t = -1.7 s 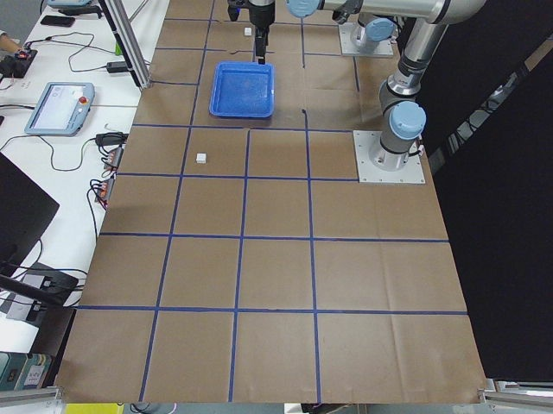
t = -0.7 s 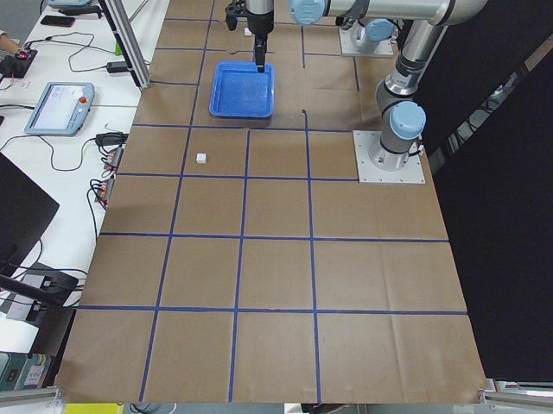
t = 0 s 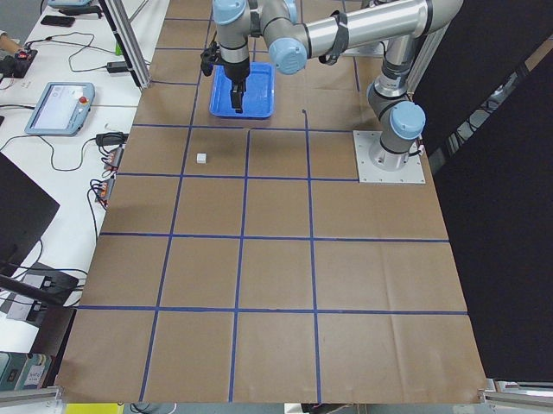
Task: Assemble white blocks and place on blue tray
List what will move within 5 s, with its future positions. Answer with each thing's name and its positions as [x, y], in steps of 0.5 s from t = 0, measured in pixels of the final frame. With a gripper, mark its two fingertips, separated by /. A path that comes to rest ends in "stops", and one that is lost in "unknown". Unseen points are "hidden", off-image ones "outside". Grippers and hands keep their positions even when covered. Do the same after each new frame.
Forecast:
small white block: [201, 158] [201, 158] [201, 158] [201, 158] [201, 155] [199, 150] [197, 145] [205, 129] [216, 109] [226, 89] [237, 84]
robot's left gripper: [239, 112]/[243, 92] [219, 135]/[223, 115] [205, 151]/[210, 132] [202, 162]/[207, 144] [202, 165]/[206, 151] [202, 162]/[204, 155] [200, 155]/[203, 148] [204, 125]/[208, 120] [216, 98]/[222, 94] [224, 87]/[231, 84] [237, 83]/[245, 83]
robot's right gripper: outside outside outside outside [258, 17]/[241, 16] [258, 27]/[242, 26] [259, 31]/[242, 30] [257, 33]/[243, 32] [253, 34]/[245, 33] [251, 32]/[244, 32] [248, 24]/[242, 23]

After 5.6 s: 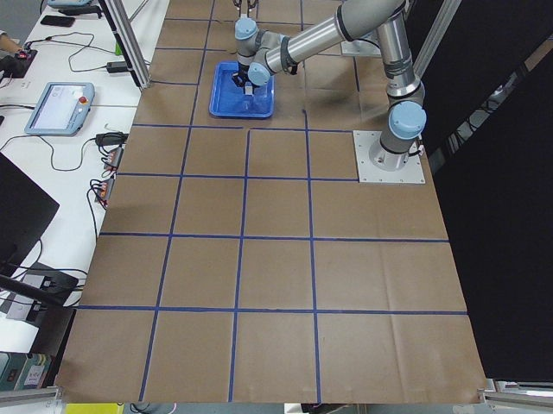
small white block: [244, 16] hidden hidden hidden [245, 69] [246, 74] [247, 80] [248, 84] stops
robot's left gripper: [246, 93]/[253, 93] [240, 89]/[257, 90] [244, 75]/[265, 73] [261, 62]/[284, 57] [263, 60]/[283, 48] [262, 57]/[270, 40] [264, 58]/[268, 41] stops
robot's right gripper: [248, 21]/[241, 20] [251, 25]/[244, 24] [251, 32]/[243, 31] [248, 49]/[241, 48] [248, 68]/[241, 67] [250, 81]/[243, 79] [252, 85]/[245, 84] stops

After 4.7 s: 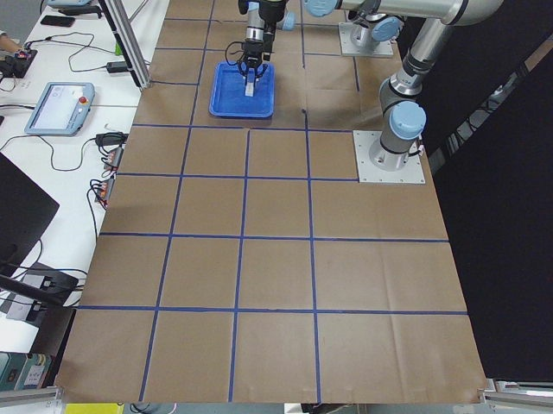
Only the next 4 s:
robot's right gripper: [254, 89]/[247, 87] [254, 89]/[247, 88] [254, 88]/[246, 87] [255, 88]/[245, 87] [258, 84]/[239, 80] [258, 60]/[241, 56] [263, 34]/[251, 27] [270, 6]/outside outside

